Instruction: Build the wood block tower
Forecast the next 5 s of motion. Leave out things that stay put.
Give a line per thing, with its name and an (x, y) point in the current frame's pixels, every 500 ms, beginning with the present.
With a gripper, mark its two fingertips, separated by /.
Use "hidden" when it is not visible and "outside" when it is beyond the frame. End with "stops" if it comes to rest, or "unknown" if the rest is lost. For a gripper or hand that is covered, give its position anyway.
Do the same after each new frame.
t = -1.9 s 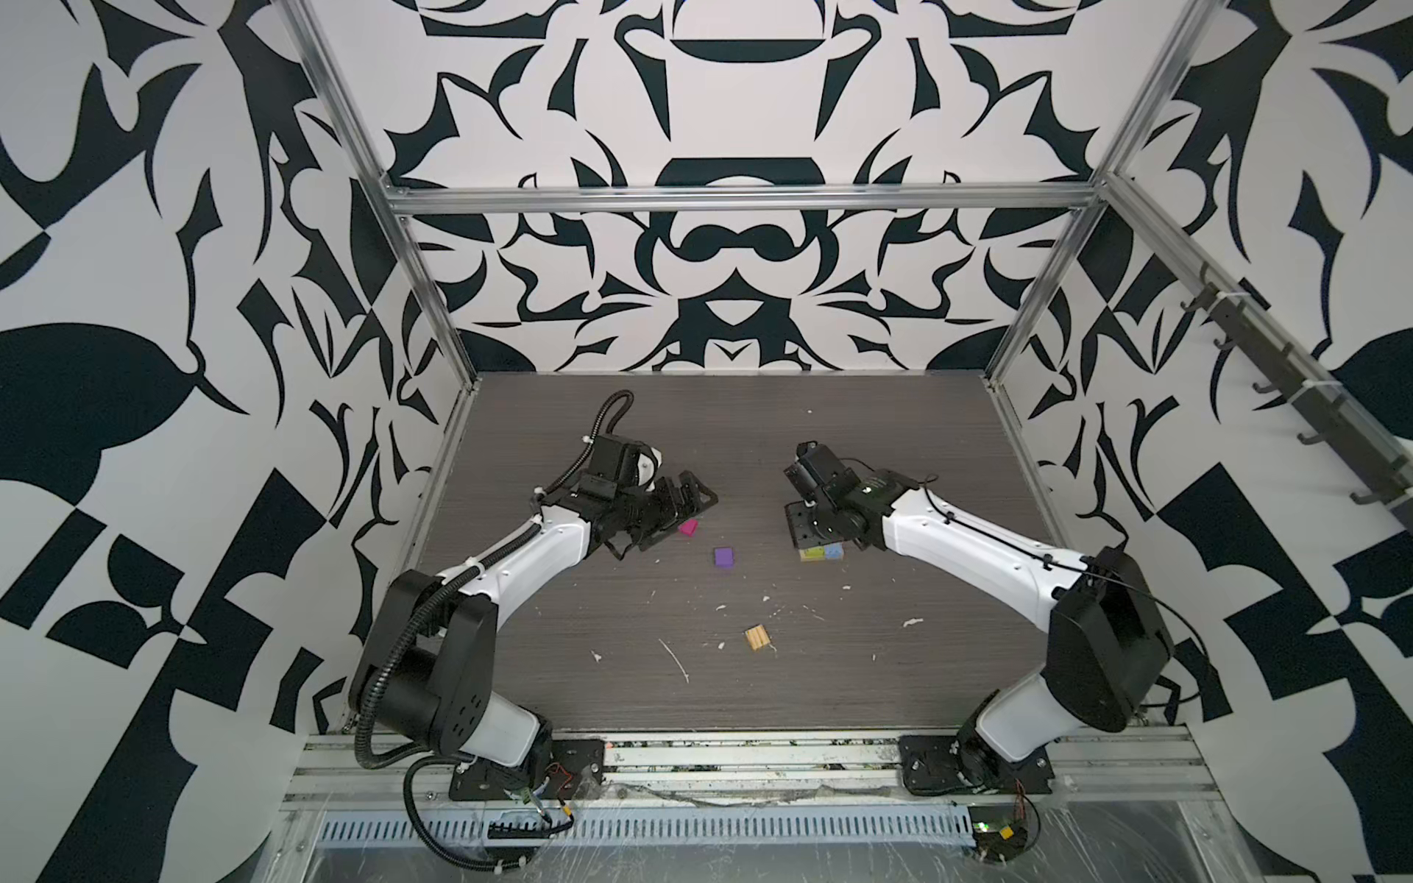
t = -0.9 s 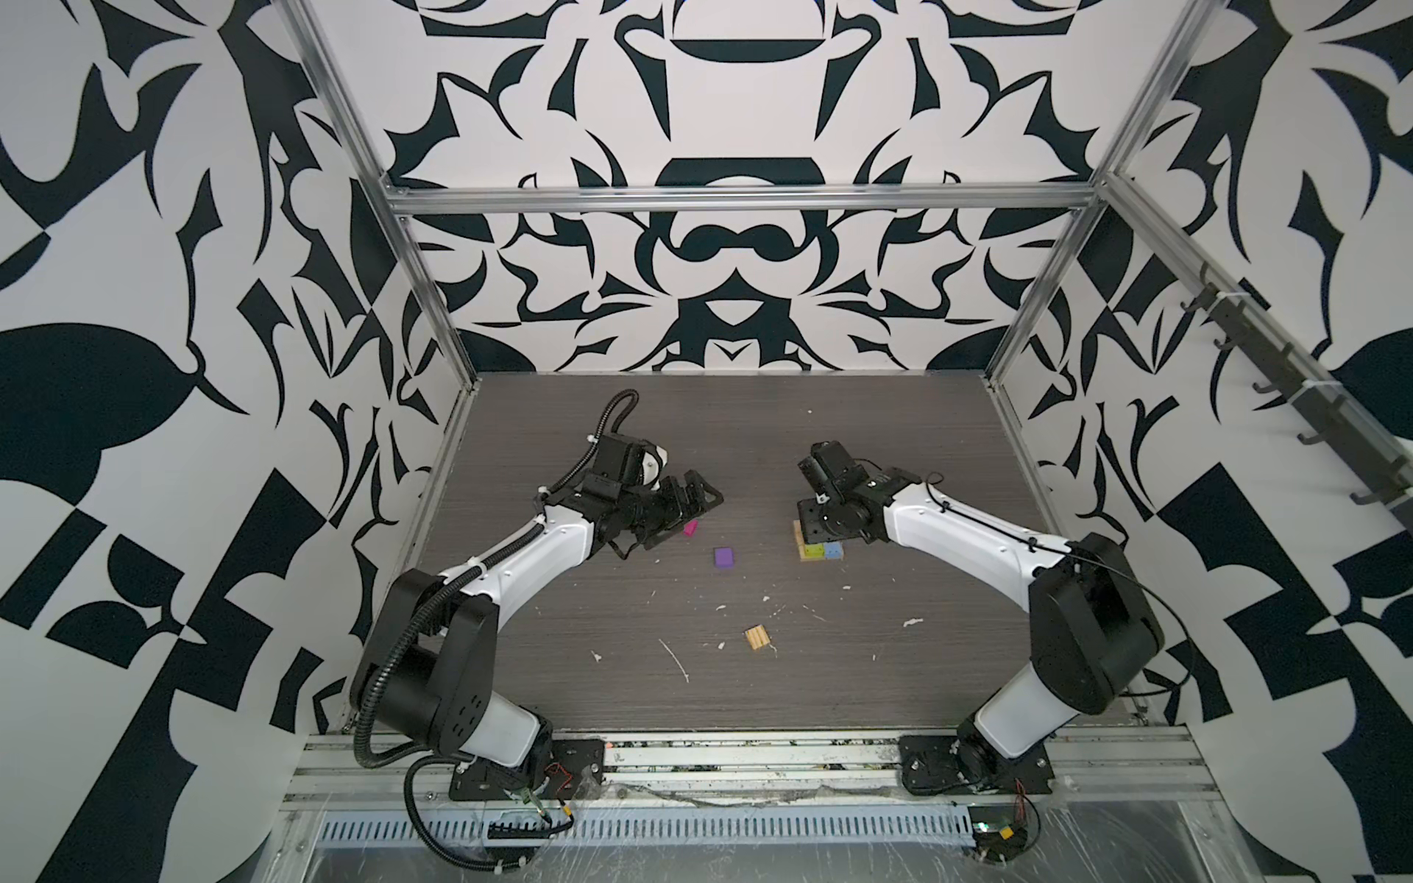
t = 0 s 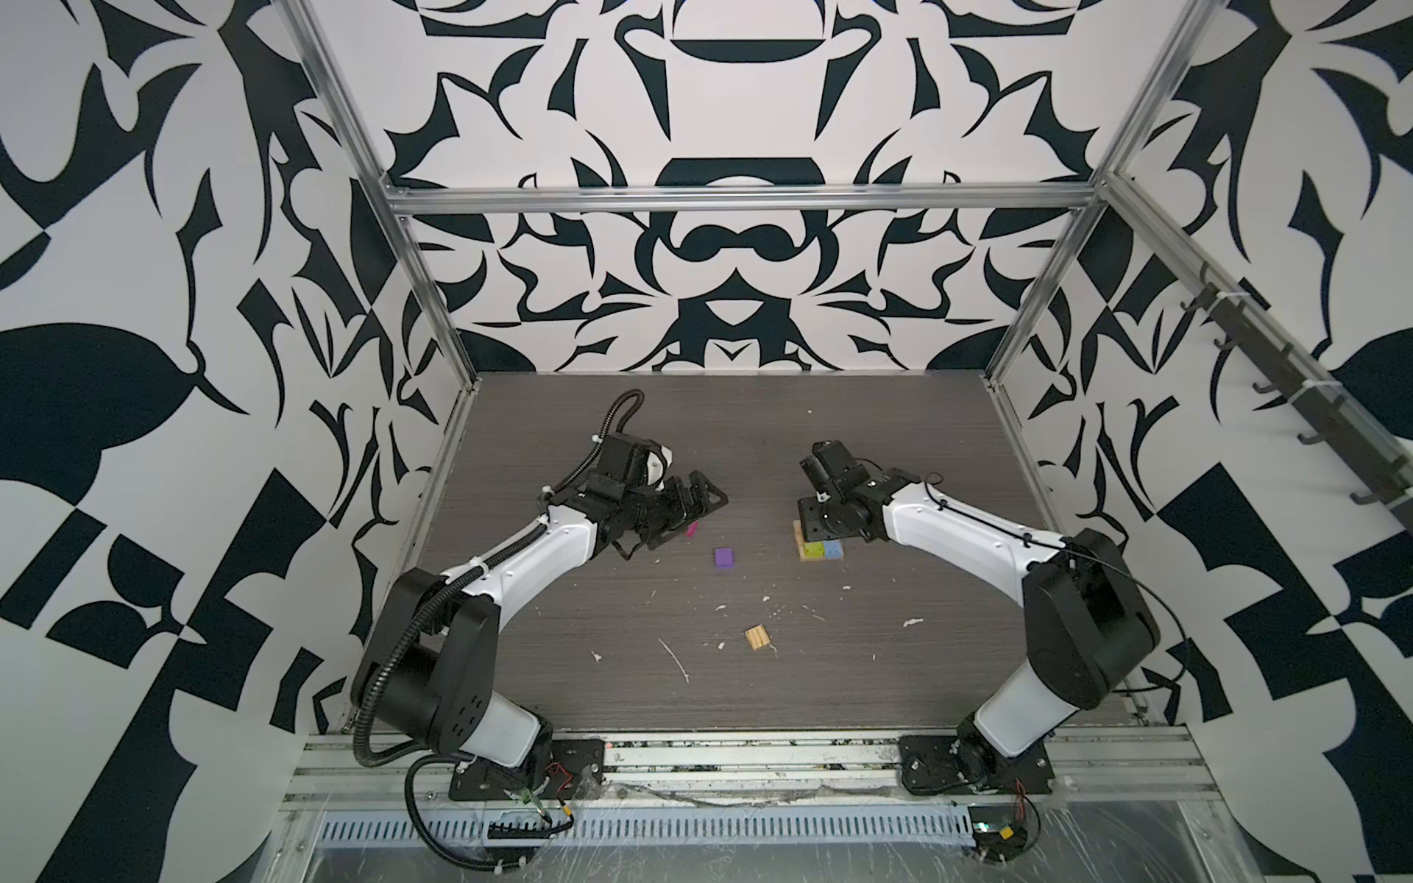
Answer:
robot's right gripper: (808, 523)/(839, 519) (809, 525)/(840, 521) (809, 525)/(840, 521) (809, 526)/(840, 523) (808, 525)/(840, 522) (808, 525)/(840, 522) (808, 525)/(840, 522) (807, 528)/(843, 525) (802, 528)/(848, 524) (809, 519)/(858, 513) (791, 553)/(833, 537)

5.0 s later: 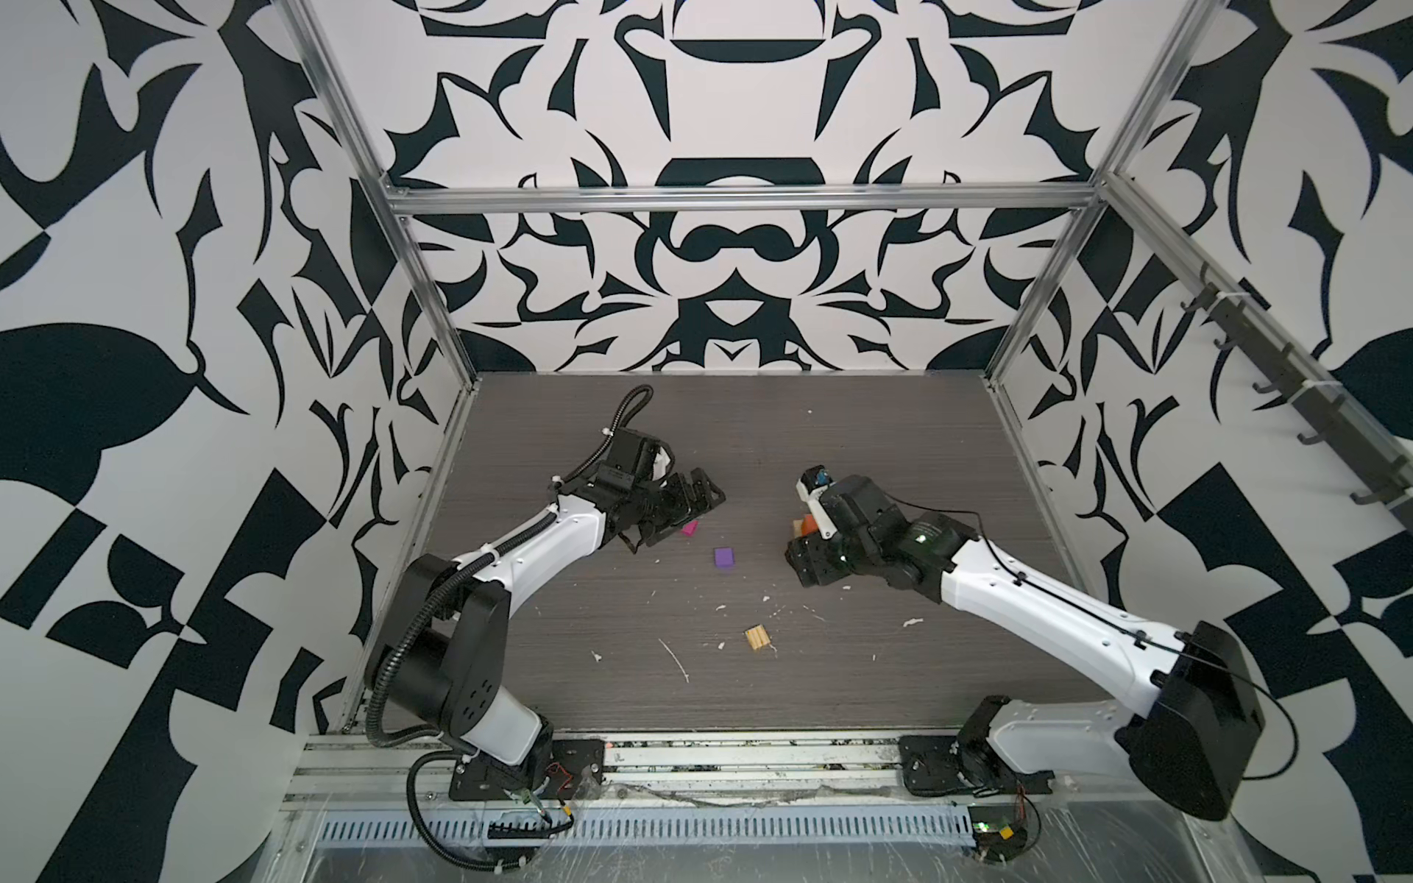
robot's right gripper: (788, 557)/(830, 540) (758, 613)/(792, 592) (746, 639)/(778, 619) (748, 649)/(772, 633) (751, 642)/(767, 632) (754, 638)/(767, 630) (761, 615)/(775, 608) (780, 583)/(795, 577) (801, 558)/(816, 554) (808, 532)/(823, 529) (812, 521)/(828, 519)

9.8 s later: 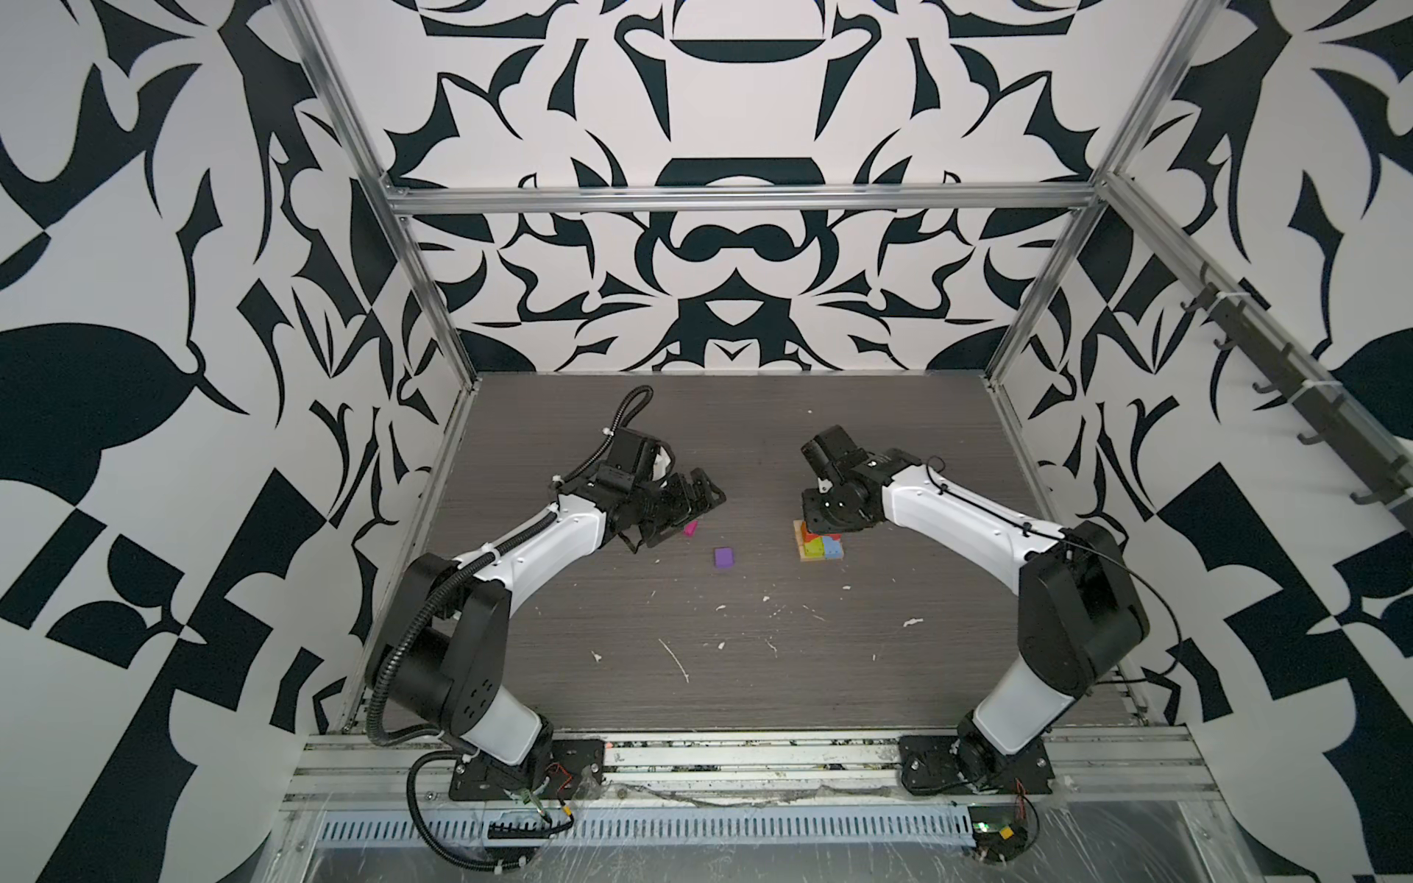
robot's left gripper: (684, 525)/(725, 499) (684, 525)/(725, 499) (684, 525)/(725, 499) (684, 525)/(725, 499) (684, 525)/(725, 499) (684, 525)/(725, 499) (682, 527)/(723, 500) (667, 528)/(706, 498) (648, 531)/(685, 498) stops
robot's right gripper: (815, 520)/(832, 519) (814, 521)/(834, 520) (814, 521)/(834, 520) (815, 521)/(834, 520) (813, 520)/(834, 519) (806, 513)/(844, 511) (802, 506)/(842, 503) (739, 543)/(774, 534) (720, 549)/(751, 541) (707, 559)/(733, 551) (714, 562)/(735, 556)

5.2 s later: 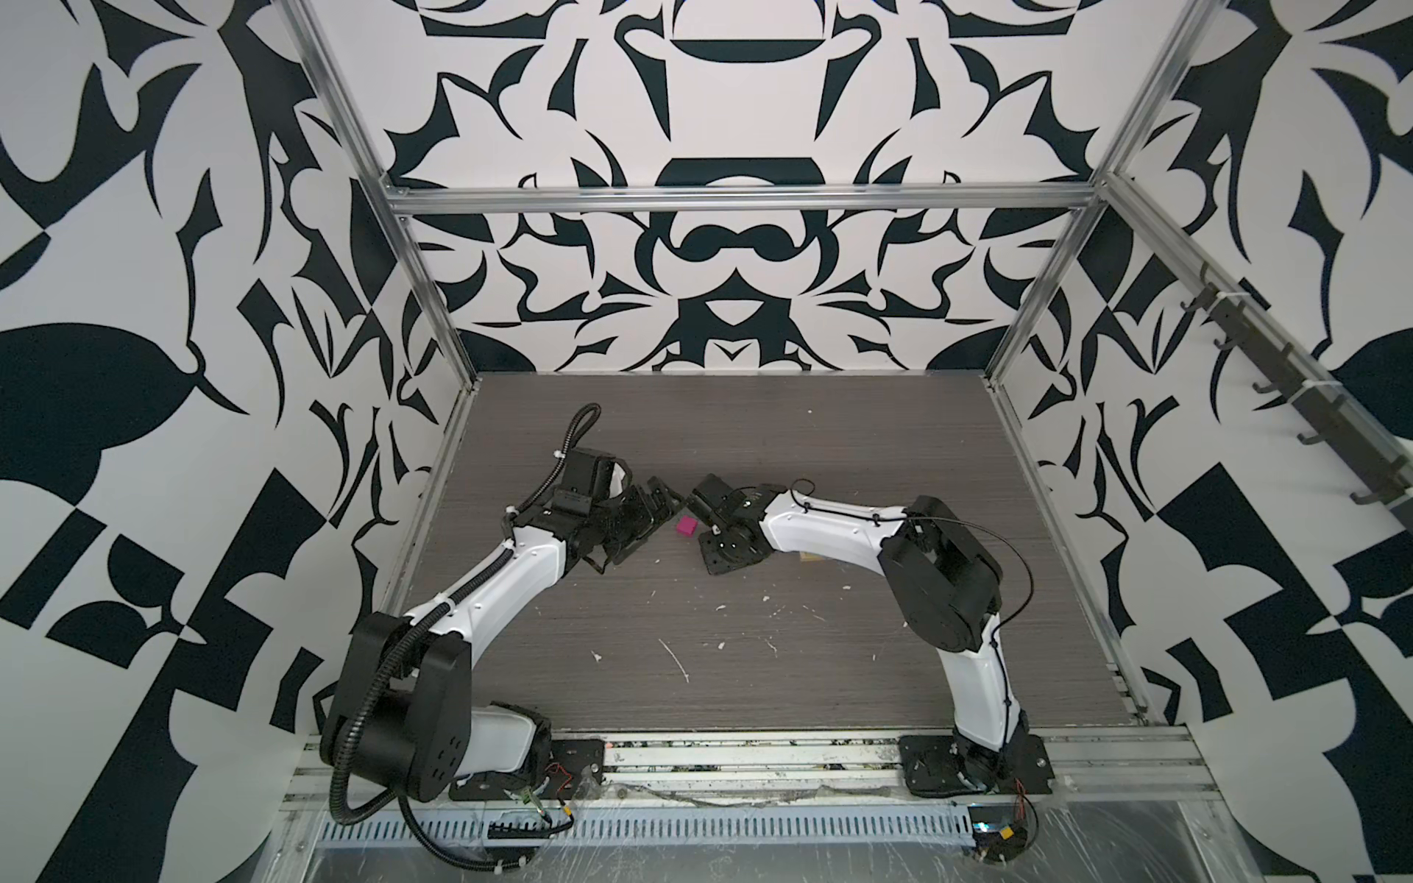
robot's left gripper: (646, 536)/(684, 502) (646, 535)/(684, 502) (649, 537)/(686, 504) (653, 538)/(689, 505) (664, 540)/(702, 509) (674, 536)/(712, 505) stops
robot's right gripper: (714, 561)/(734, 555) (716, 561)/(733, 556) (721, 557)/(736, 552) (729, 530)/(744, 526) (759, 500)/(774, 496) (801, 495)/(817, 493) (824, 507)/(840, 505) stops

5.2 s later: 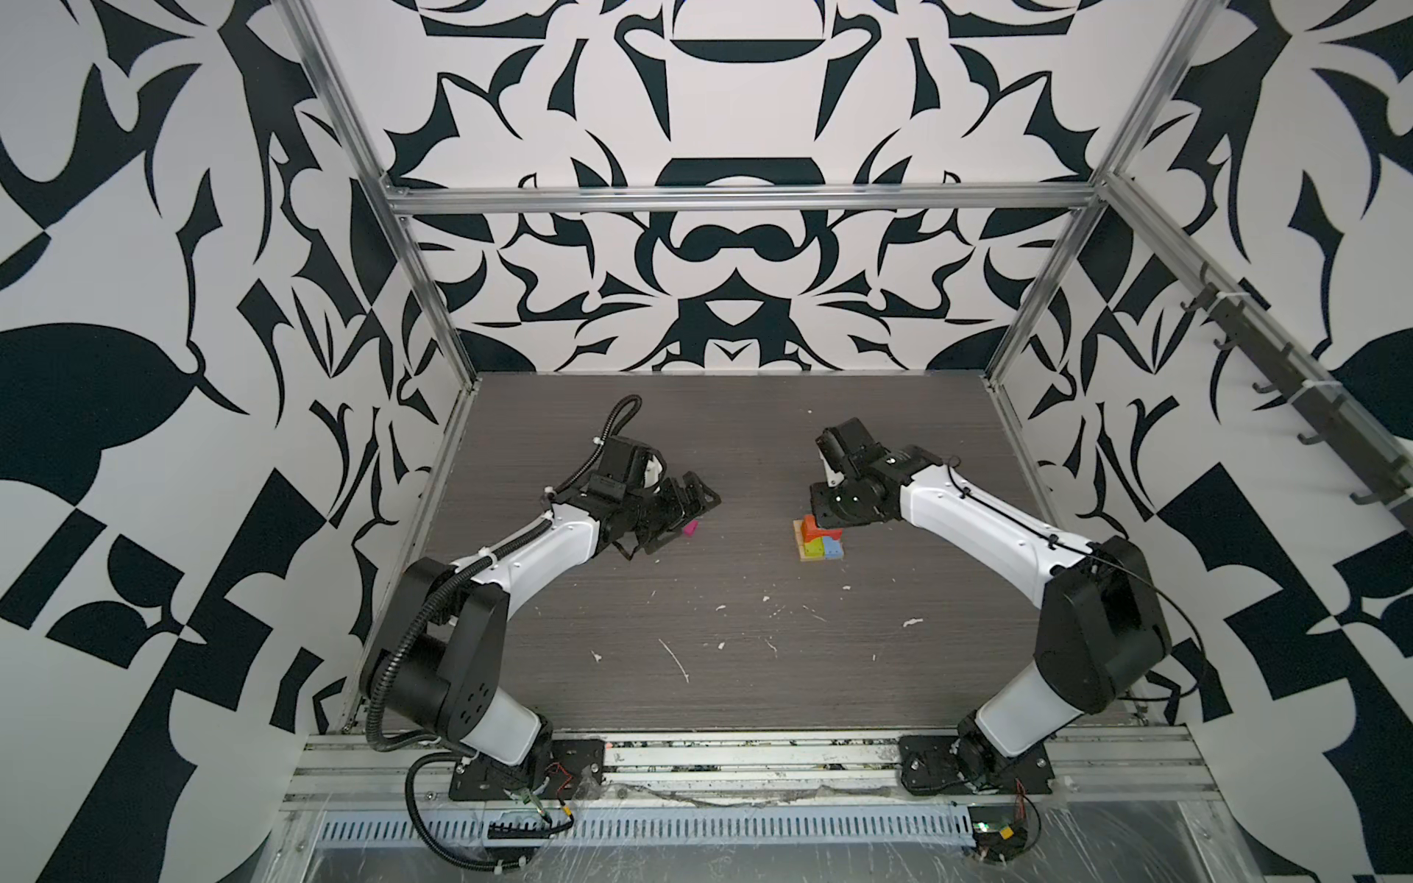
robot's left gripper: (682, 530)/(720, 501) (682, 530)/(720, 501) (682, 530)/(720, 501) (682, 530)/(720, 501) (681, 531)/(720, 502) (681, 531)/(720, 502) (681, 531)/(720, 502) (676, 531)/(716, 503) (660, 520)/(706, 501) (658, 512)/(701, 510) (666, 525)/(699, 529)

